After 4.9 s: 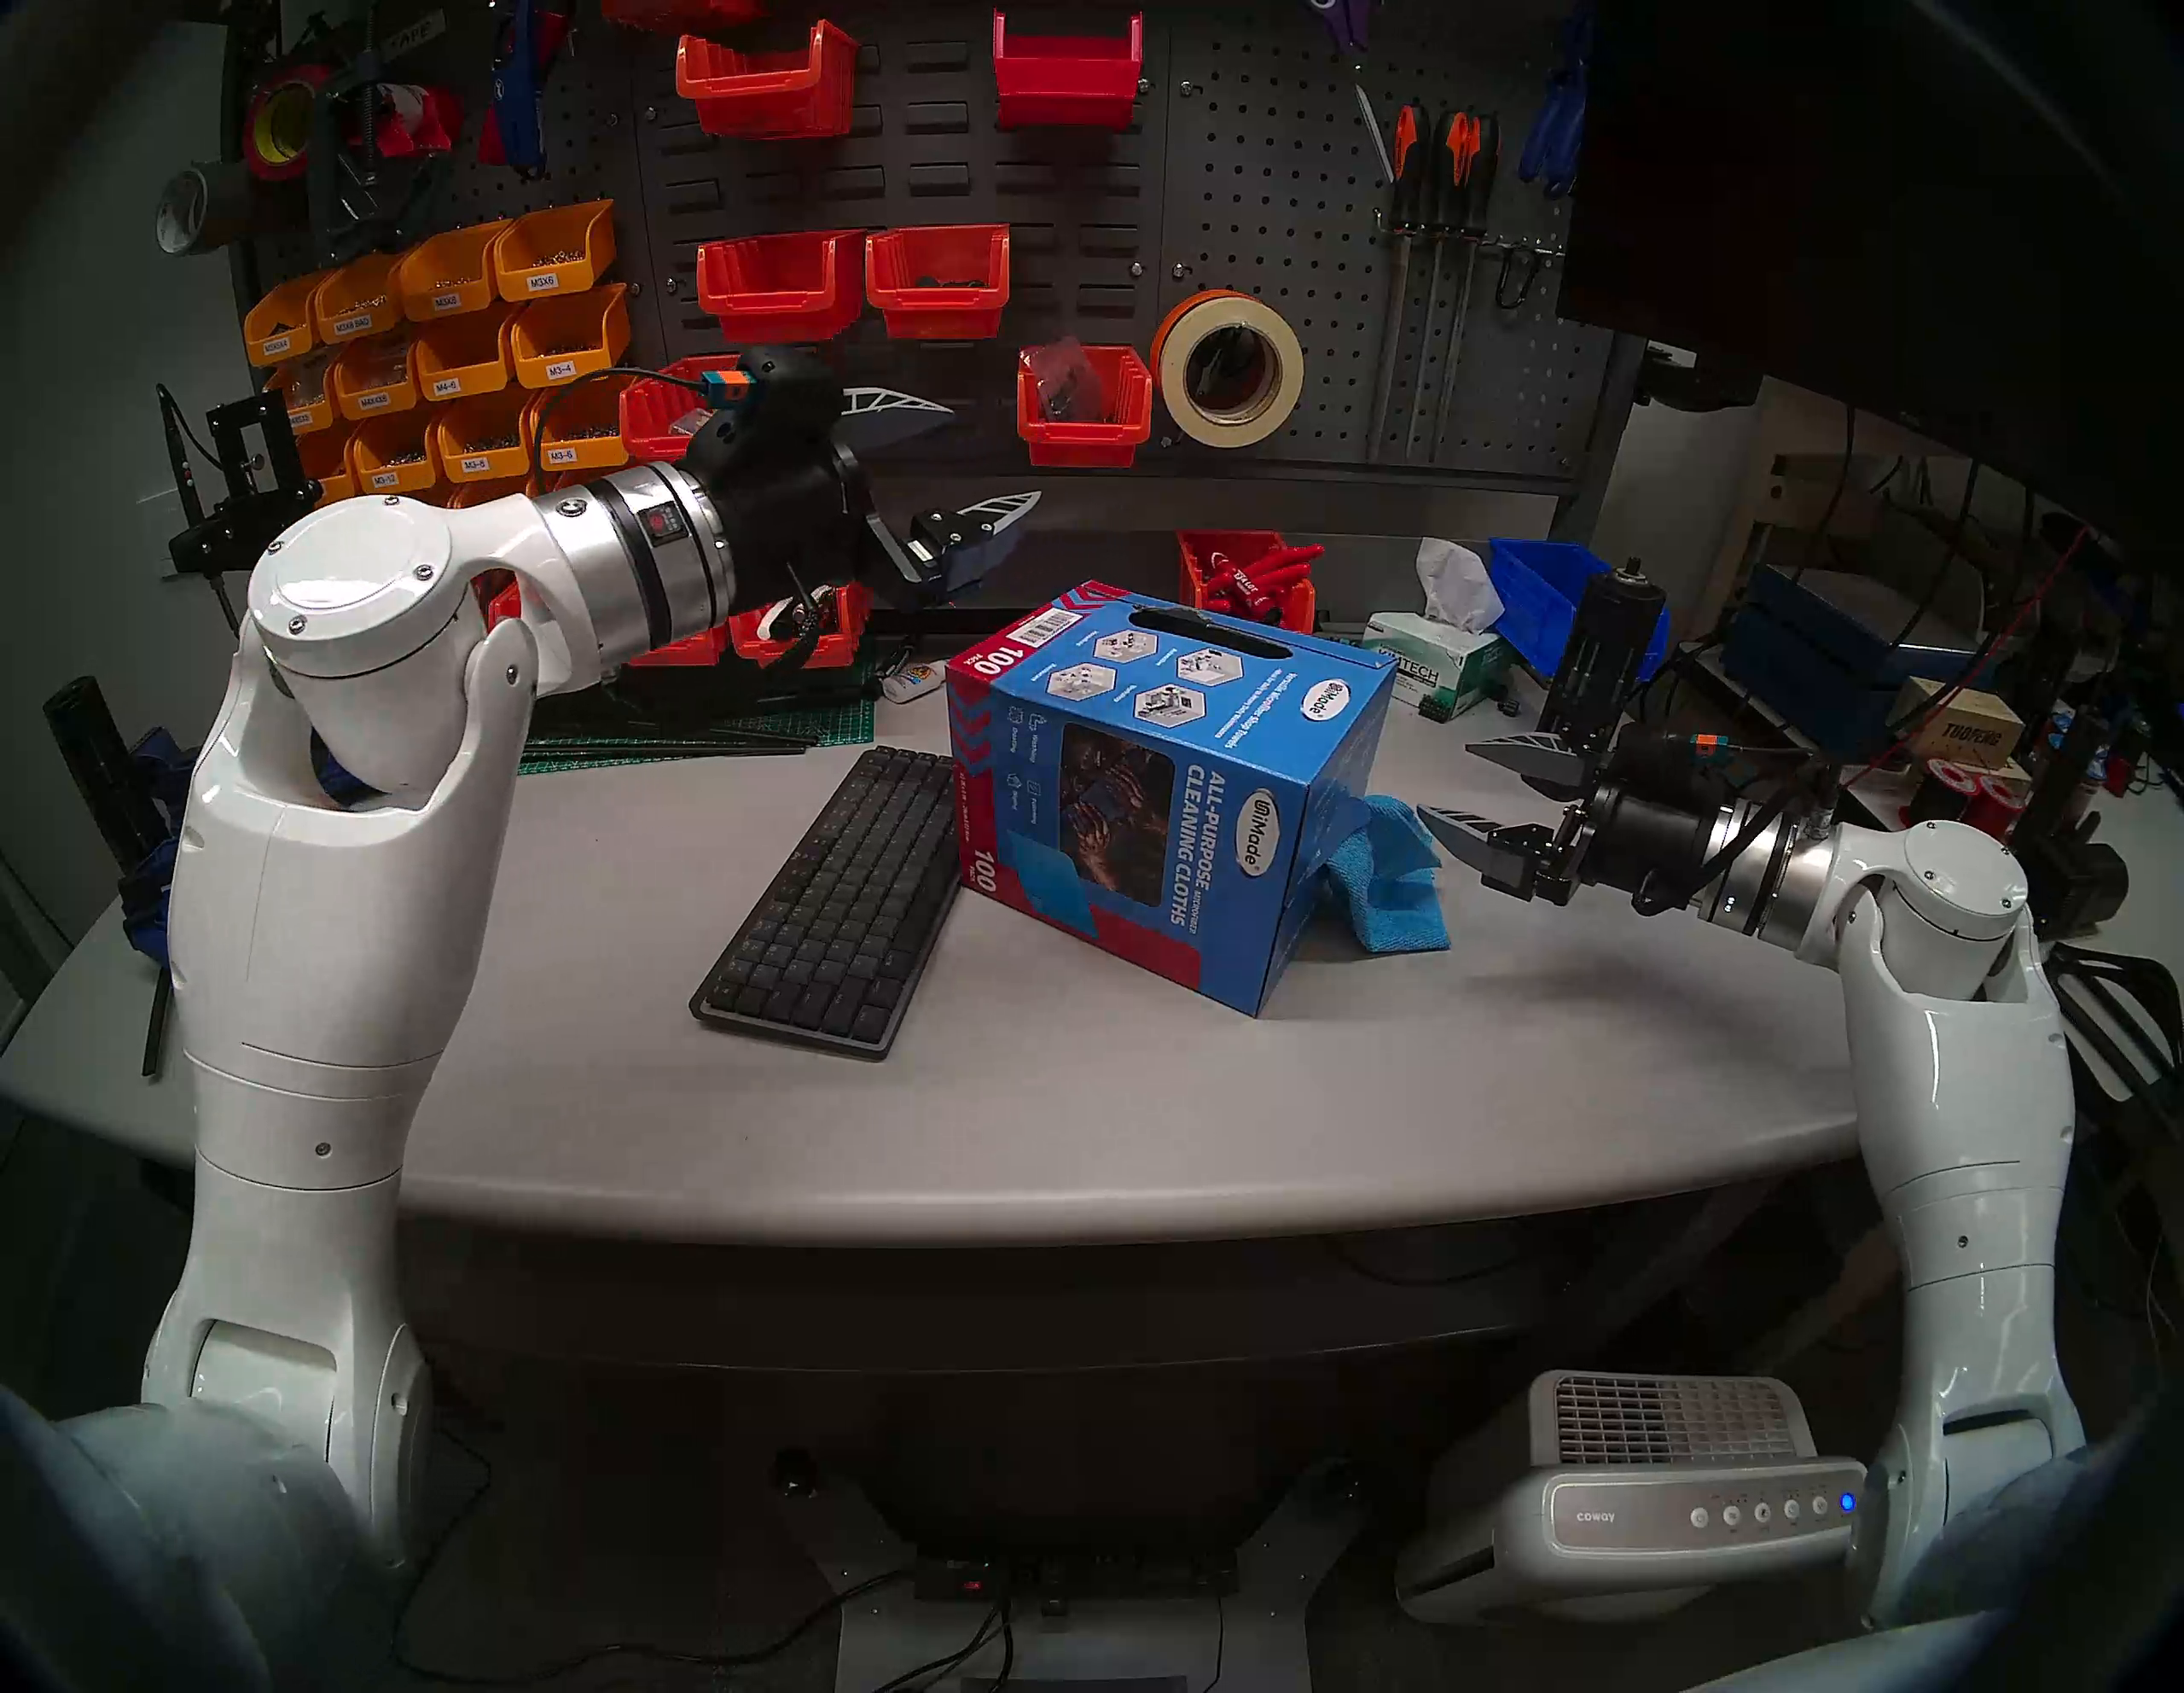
blue shop towel box: (1167, 788) (1167, 788) (1167, 788) (1167, 788) (1169, 787) (1183, 780) (1216, 773) (1241, 771) stops
blue shop towel: (1379, 874) (1379, 874) (1379, 874) (1379, 874) (1379, 874) (1379, 881) (1365, 908) (1355, 930) (1355, 932) (1345, 936) (1339, 939)
robot's left gripper: (878, 428)/(965, 516) (773, 578)/(858, 654) (762, 673)/(848, 747) (866, 721)/(954, 794) (935, 740)/(1025, 813) (960, 742)/(1046, 812) (970, 710)/(1053, 778) (977, 667)/(1058, 736) (917, 581)/(1001, 651) (965, 509)/(1051, 581) (1048, 503)/(1127, 578)
robot's right gripper: (1516, 761)/(1471, 823) (1499, 739)/(1447, 792) (1480, 723)/(1423, 769) (1461, 696)/(1402, 740) (1443, 689)/(1392, 736) (1434, 680)/(1388, 736) (1454, 698)/(1413, 763) (1483, 716)/(1438, 781) (1512, 703)/(1465, 776) (1573, 729)/(1525, 811) (1600, 801)/(1550, 889)

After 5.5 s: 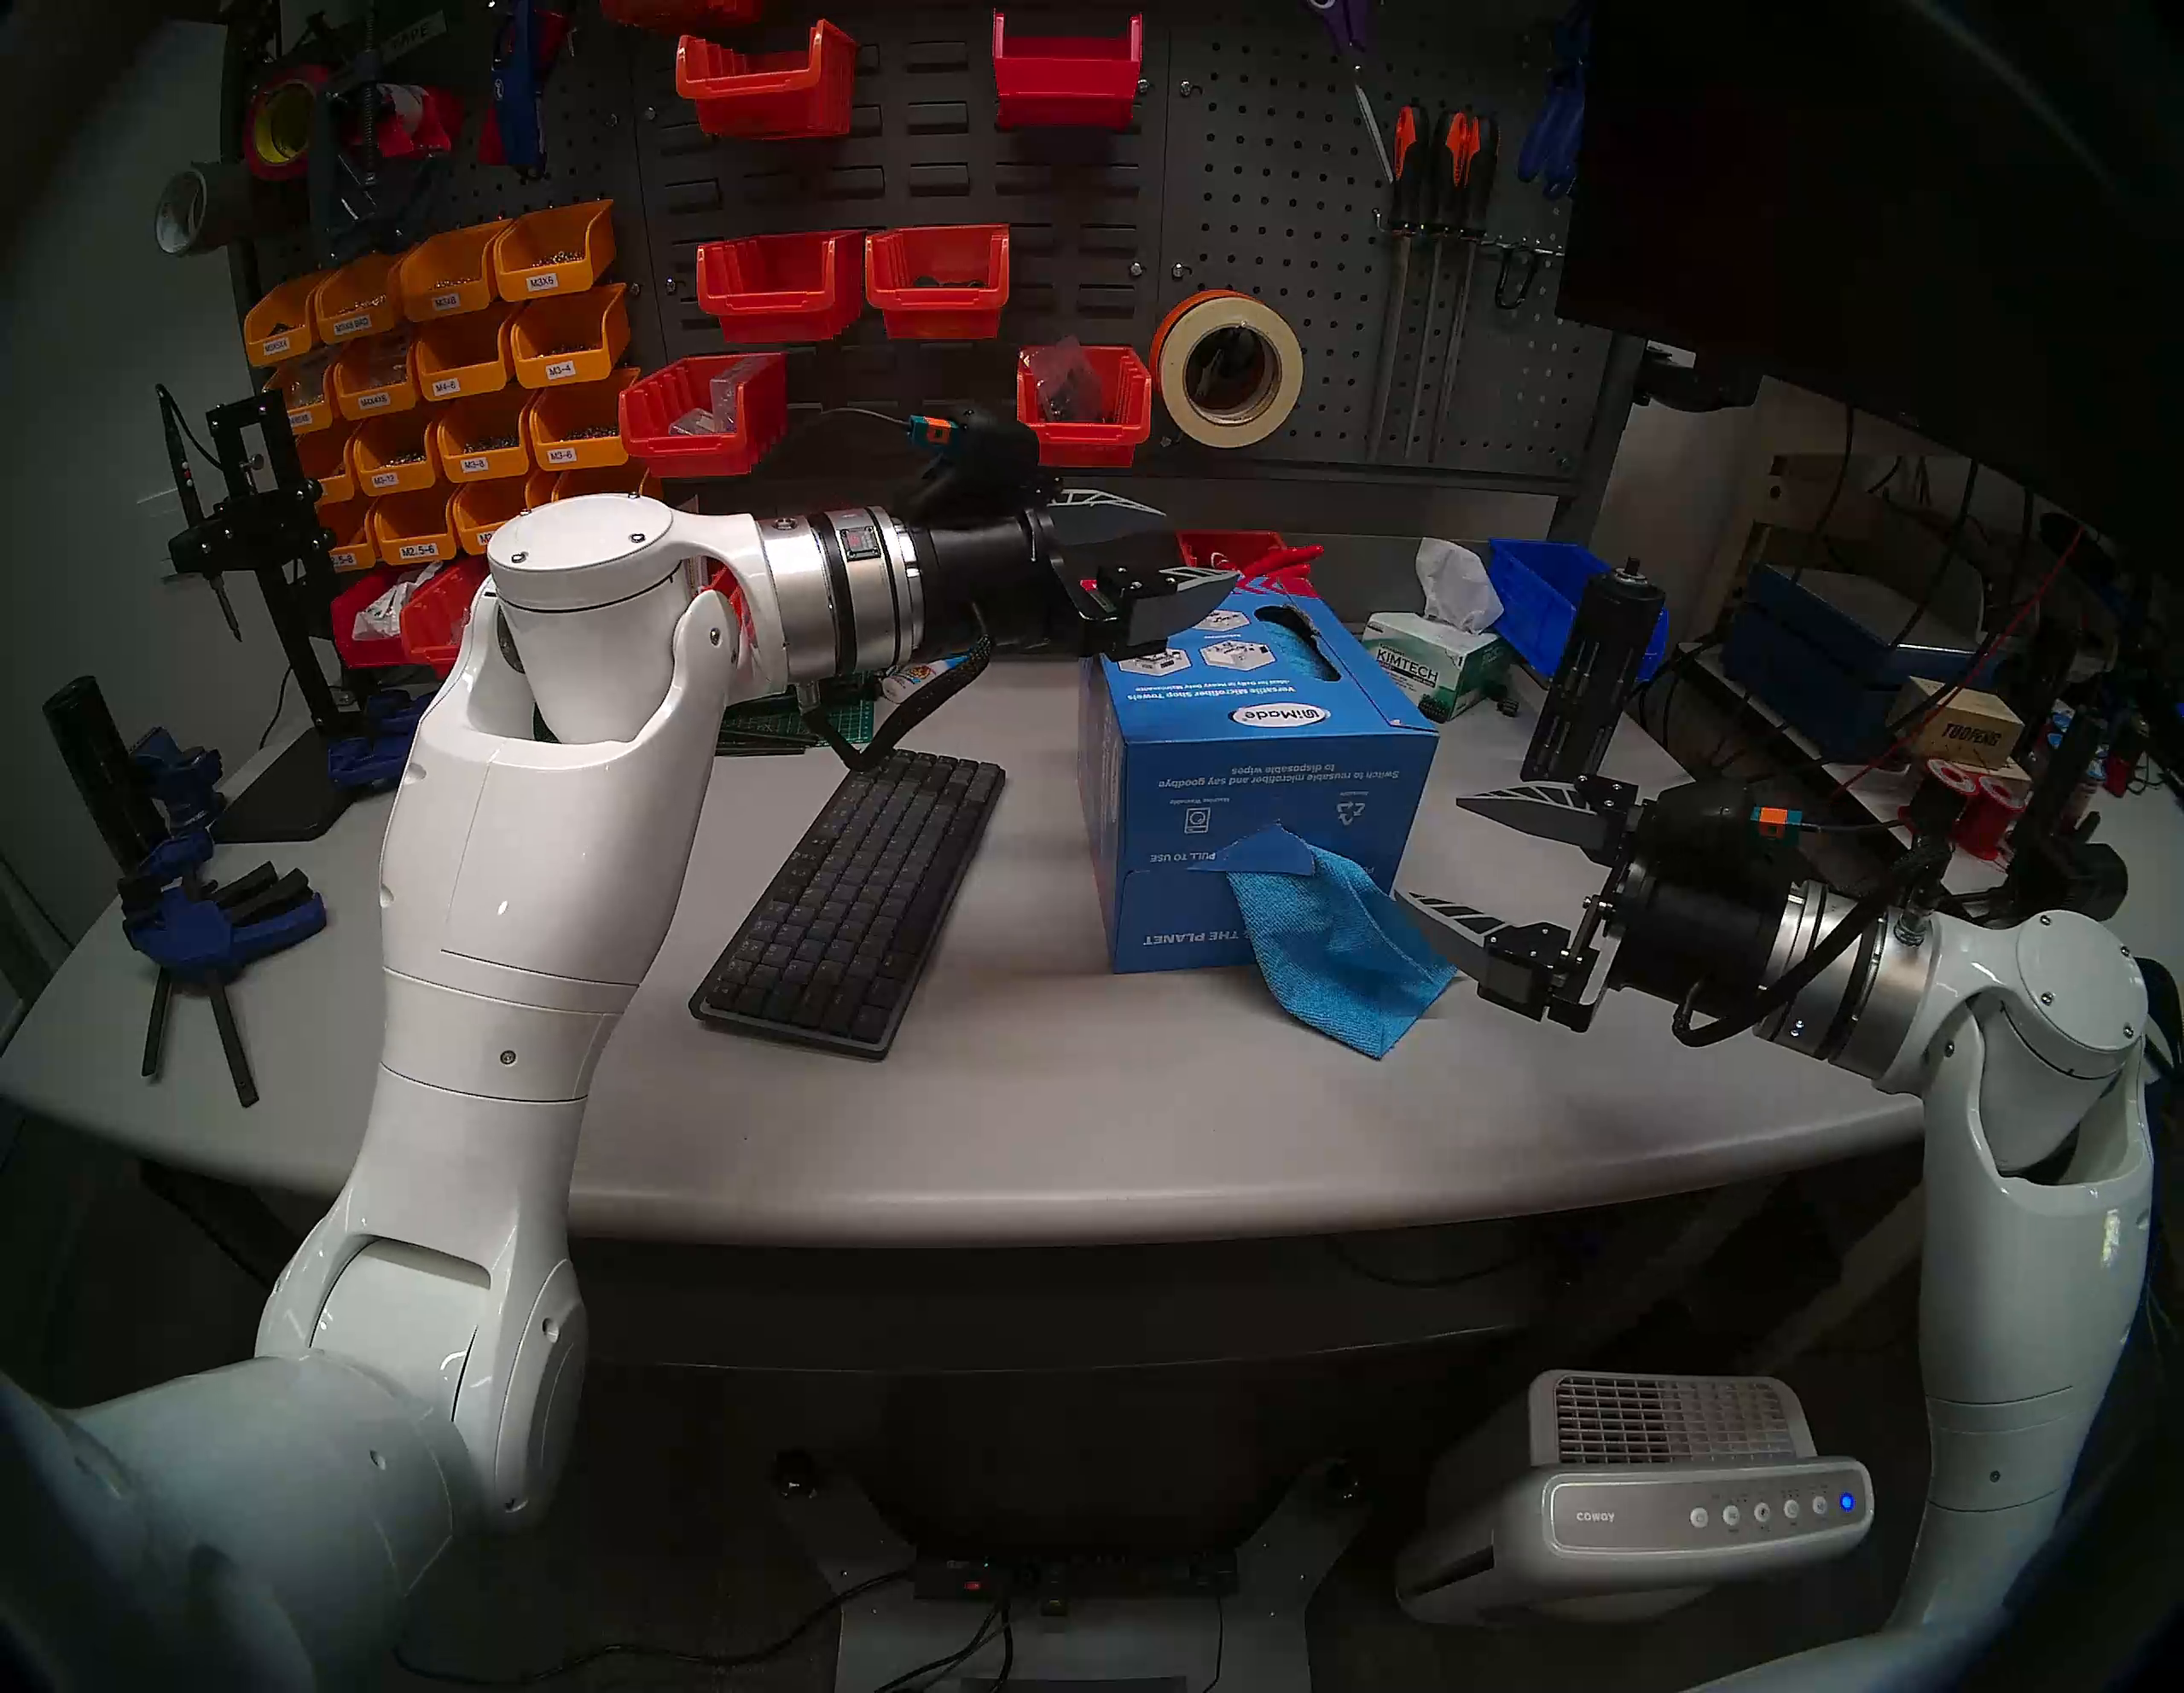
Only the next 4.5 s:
blue shop towel: (1334, 939) (1328, 939) (1322, 939) (1314, 939) (1314, 939) (1317, 928) (1300, 928) (1300, 925) (1349, 953) (1401, 957)
robot's left gripper: (1106, 520)/(1173, 584) (1136, 601)/(1186, 666) (1145, 620)/(1190, 690) (1129, 638)/(1171, 706) (1130, 634)/(1170, 701) stops
robot's right gripper: (1521, 823)/(1465, 916) (1488, 840)/(1418, 924) (1491, 844)/(1414, 924) (1459, 858)/(1383, 936) (1456, 888)/(1380, 960) (1405, 926)/(1333, 990) (1401, 897)/(1331, 960) (1365, 912)/(1364, 915) (1440, 953)/(1438, 955) (1521, 967)/(1519, 969)

